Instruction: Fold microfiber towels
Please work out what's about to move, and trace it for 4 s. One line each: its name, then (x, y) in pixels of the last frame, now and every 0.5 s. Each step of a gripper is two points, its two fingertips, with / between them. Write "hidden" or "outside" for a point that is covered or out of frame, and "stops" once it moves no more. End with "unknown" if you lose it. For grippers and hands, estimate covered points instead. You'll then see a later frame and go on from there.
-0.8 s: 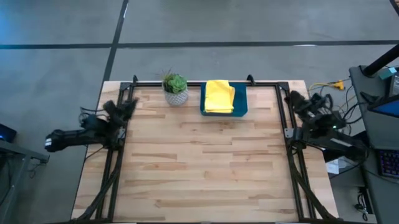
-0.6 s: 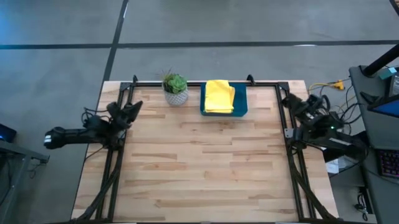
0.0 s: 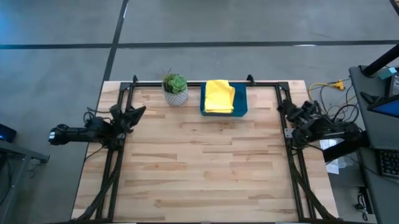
robot's left gripper: (149, 109)/(149, 109) (159, 123)/(159, 123) (161, 126)/(161, 126) (162, 129)/(162, 129) stops
robot's right gripper: (284, 99)/(284, 99) (257, 117)/(257, 117) (252, 127)/(252, 127) stops

